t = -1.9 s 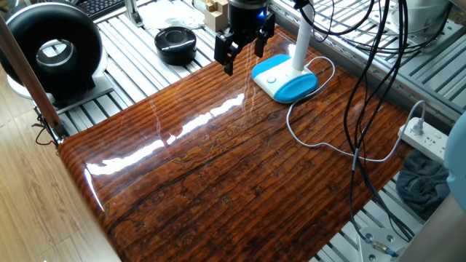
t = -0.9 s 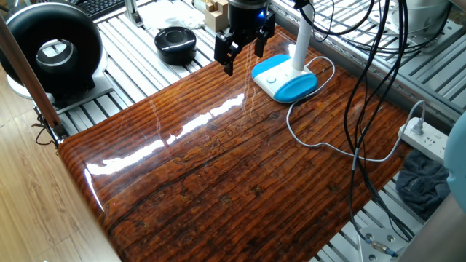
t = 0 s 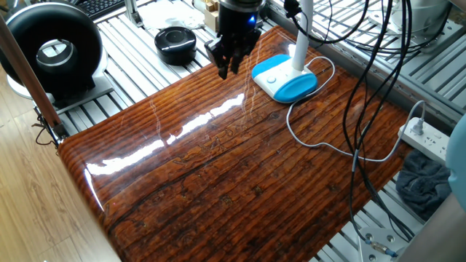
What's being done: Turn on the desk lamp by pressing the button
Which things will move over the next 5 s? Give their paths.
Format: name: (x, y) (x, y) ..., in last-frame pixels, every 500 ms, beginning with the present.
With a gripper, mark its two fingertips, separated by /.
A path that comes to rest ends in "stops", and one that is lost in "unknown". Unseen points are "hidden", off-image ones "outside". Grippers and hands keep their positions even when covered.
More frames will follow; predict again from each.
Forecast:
gripper: (227, 73)/(227, 73) (221, 73)/(222, 73) (215, 69)/(216, 69) (228, 62)/(228, 61) (246, 71)/(246, 71) (256, 76)/(256, 76) (260, 79)/(260, 79) (271, 81)/(271, 81) (270, 79)/(270, 79) (271, 78)/(271, 78) (278, 77)/(278, 77)

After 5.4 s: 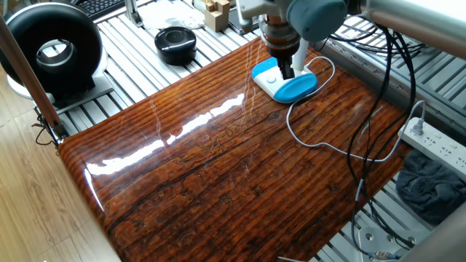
gripper: (284, 75)/(284, 75) (285, 72)/(285, 72) (282, 69)/(282, 69) (279, 69)/(279, 69) (277, 71)/(277, 70) (274, 72)/(274, 72) (273, 74)/(272, 74) stops

